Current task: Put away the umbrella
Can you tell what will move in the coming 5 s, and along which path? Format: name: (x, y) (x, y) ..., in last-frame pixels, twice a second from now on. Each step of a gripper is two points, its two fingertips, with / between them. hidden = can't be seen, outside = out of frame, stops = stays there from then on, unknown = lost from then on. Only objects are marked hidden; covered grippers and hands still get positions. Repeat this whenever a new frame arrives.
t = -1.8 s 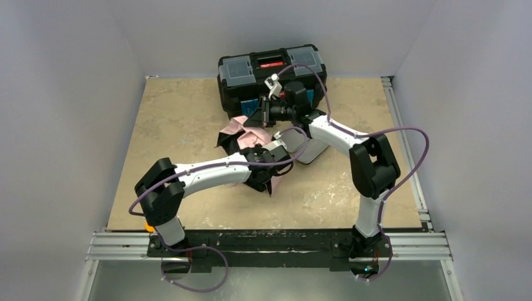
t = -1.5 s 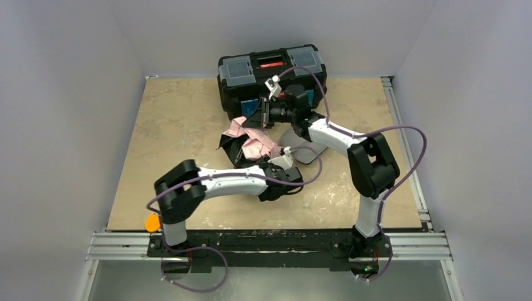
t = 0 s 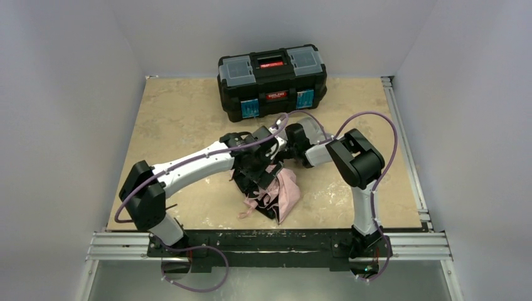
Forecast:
pink and black folding umbrella: (270, 190) (271, 190) (271, 190) (257, 175) (256, 170) (262, 181) (266, 188) stops
robot's left gripper: (247, 171)/(267, 187) (249, 184)/(269, 195) (261, 190)/(264, 192) (244, 166)/(248, 170) (248, 172)/(250, 175) (254, 185)/(257, 189) (256, 188)/(264, 202) (256, 179)/(272, 202) (249, 182)/(267, 200) (260, 199)/(263, 203) (258, 196)/(262, 201)
robot's right gripper: (256, 165)/(256, 165) (256, 165)/(257, 165) (256, 164)/(256, 164) (244, 138)/(244, 138) (242, 134)/(242, 134) (243, 156)/(243, 156) (251, 173)/(252, 173) (251, 173)/(252, 173) (251, 173)/(252, 173) (252, 173)/(252, 173) (247, 160)/(247, 160)

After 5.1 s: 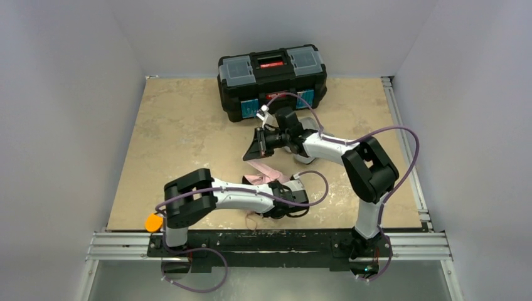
pink and black folding umbrella: (267, 191) (270, 198) (270, 199) (270, 200) (270, 200) (273, 202) (266, 193) (271, 194) (274, 197) (274, 201) (272, 204)
robot's left gripper: (257, 195)/(260, 200) (260, 197)/(263, 202) (259, 193)/(266, 210) (253, 178)/(270, 200) (247, 189)/(265, 205) (261, 204)/(272, 211) (256, 195)/(260, 198) (255, 188)/(257, 192) (260, 193)/(261, 198) (262, 200)/(264, 205) (258, 200)/(268, 221)
robot's right gripper: (244, 158)/(244, 158) (251, 178)/(251, 178) (252, 180)/(253, 180) (252, 179)/(253, 179) (252, 178)/(253, 178) (252, 178)/(253, 178) (249, 169)/(249, 169) (244, 155)/(245, 155) (248, 166)/(248, 166) (257, 185)/(258, 185) (258, 180)/(259, 180)

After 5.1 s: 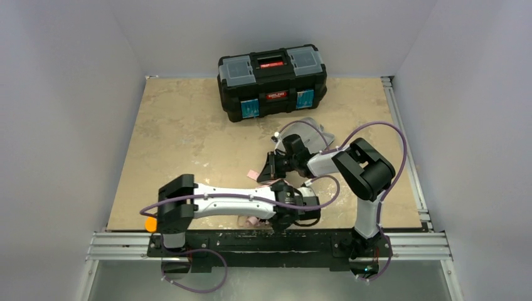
pink and black folding umbrella: (271, 205) (272, 205) (274, 205) (278, 205) (277, 197) (276, 191) (278, 196) (278, 197) (273, 194) stops
robot's left gripper: (259, 197)/(272, 219) (240, 182)/(264, 197) (249, 205)/(272, 216) (266, 216)/(271, 219) (257, 210)/(262, 213) (265, 199)/(270, 202) (265, 205)/(270, 208) (254, 194)/(271, 203) (245, 183)/(263, 190) (224, 180)/(251, 182) (218, 194)/(235, 192)
robot's right gripper: (258, 180)/(259, 180) (258, 179)/(259, 179) (258, 176)/(259, 176) (264, 170)/(264, 170) (278, 172)/(279, 172) (279, 181)/(279, 181) (271, 178)/(272, 177) (276, 182)/(276, 182) (275, 188)/(275, 188) (273, 180)/(274, 180) (282, 190)/(283, 189)

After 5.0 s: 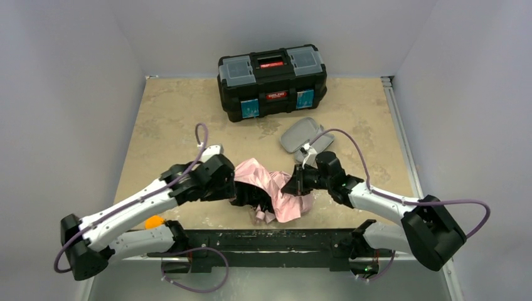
pink and black folding umbrella: (270, 191) (278, 197) (280, 193) (286, 190) (292, 186) (288, 175) (272, 154) (270, 151) (281, 173) (281, 182) (289, 184)
robot's left gripper: (217, 194)/(234, 192) (259, 170)/(276, 172) (241, 171)/(264, 181) (257, 185)/(275, 201) (277, 187)/(278, 188) (269, 180)/(271, 182) (250, 162)/(253, 163) (251, 157)/(254, 158) (268, 182)/(270, 185) (270, 191)/(273, 194) (282, 194)/(284, 197)
robot's right gripper: (282, 189)/(282, 189) (282, 199)/(282, 199) (284, 180)/(285, 180) (290, 185)/(291, 185) (294, 182)/(294, 182) (300, 170)/(301, 170) (303, 173)/(304, 173) (301, 164)/(301, 164) (285, 138)/(285, 138) (292, 132)/(292, 132) (285, 134)/(285, 134)

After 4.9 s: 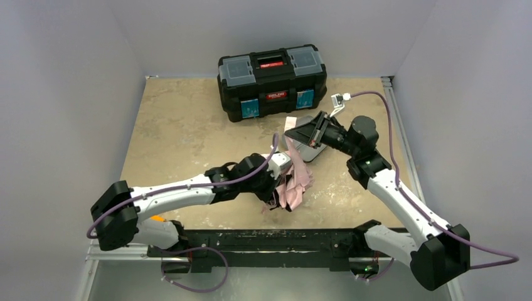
pink and black folding umbrella: (287, 181) (295, 190) (293, 189) (291, 189) (293, 197) (294, 198) (296, 197) (290, 190) (286, 185) (287, 185) (292, 193)
robot's left gripper: (278, 192)/(280, 194) (289, 197)/(291, 200) (283, 191)/(285, 194) (278, 193)/(285, 205) (256, 189)/(273, 206) (262, 184)/(281, 199) (278, 188)/(285, 196) (273, 186)/(278, 192) (274, 198)/(279, 203) (279, 197)/(282, 202) (279, 197)/(283, 206)
robot's right gripper: (286, 131)/(287, 131) (277, 150)/(278, 151) (265, 167)/(265, 167) (269, 184)/(270, 185) (269, 184)/(270, 185) (271, 184)/(271, 184) (273, 184)/(274, 184) (275, 182)/(275, 182) (271, 148)/(272, 149) (265, 157)/(266, 157) (270, 174)/(271, 175)

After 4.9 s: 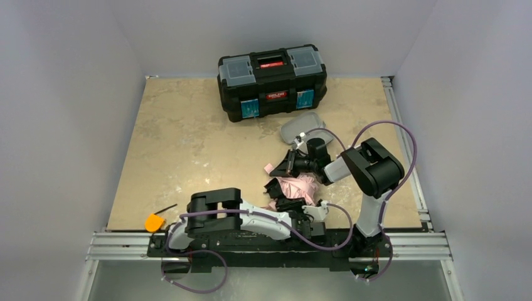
pink and black folding umbrella: (292, 192) (293, 196) (295, 198) (296, 200) (293, 199) (290, 195) (291, 200) (293, 206) (293, 210) stops
robot's left gripper: (280, 198)/(283, 204) (262, 192)/(274, 208) (271, 177)/(291, 194) (278, 185)/(296, 200) (288, 194)/(291, 197) (281, 184)/(282, 187) (289, 192)/(289, 195) (286, 194)/(287, 207) (272, 181)/(281, 201) (275, 186)/(288, 207) (279, 210)/(281, 213)
robot's right gripper: (270, 174)/(271, 175) (271, 174)/(272, 175) (272, 174)/(272, 175) (272, 175)/(273, 175) (272, 170)/(273, 170) (268, 153)/(269, 153) (275, 182)/(275, 182) (278, 188)/(278, 188) stops

